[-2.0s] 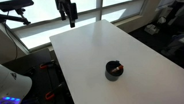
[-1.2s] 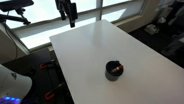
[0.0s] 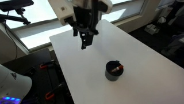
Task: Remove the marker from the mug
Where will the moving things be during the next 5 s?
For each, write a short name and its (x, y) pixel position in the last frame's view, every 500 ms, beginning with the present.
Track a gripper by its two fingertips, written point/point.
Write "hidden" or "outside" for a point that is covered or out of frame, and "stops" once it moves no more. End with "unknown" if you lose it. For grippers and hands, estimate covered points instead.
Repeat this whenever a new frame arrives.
gripper: (84, 48)/(76, 36) (96, 55)/(89, 42) (112, 59)/(105, 43) (120, 66)/(115, 50) (125, 68)/(120, 52) (126, 63)/(121, 48) (125, 62)/(120, 46) (124, 62)/(120, 47) (121, 67)/(118, 52) (121, 70)/(119, 56) (120, 70)/(119, 60)

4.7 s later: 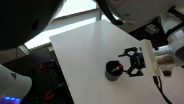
red Expo marker: (117, 69) (116, 68) (115, 66) (118, 63) (121, 60) (124, 57) (127, 58) (129, 60) (130, 60) (132, 59) (139, 67)
dark gray mug: (114, 71) (113, 69) (113, 68) (113, 68) (114, 67) (115, 67) (115, 67) (115, 67) stops
gripper: (121, 71)/(119, 57) (119, 69)/(119, 62) (119, 67)/(119, 64) (120, 67)/(119, 64) (125, 61)/(125, 58) (129, 56)/(128, 53) (132, 55)/(131, 52) (134, 64)/(133, 61) (136, 68)/(135, 64) (138, 59)/(137, 55) (145, 66)/(144, 61)

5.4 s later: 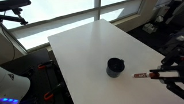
red Expo marker: (145, 75) (136, 76) (127, 76) (121, 77) (124, 77) (128, 78) (131, 78) (133, 77) (134, 76) (136, 74) (136, 72)
gripper: (156, 80)/(154, 75) (137, 85)/(137, 81) (128, 85)/(128, 81) (128, 83)/(128, 79) (133, 84)/(132, 80) (140, 83)/(139, 79) (140, 82)/(139, 78) (140, 85)/(138, 76) stops

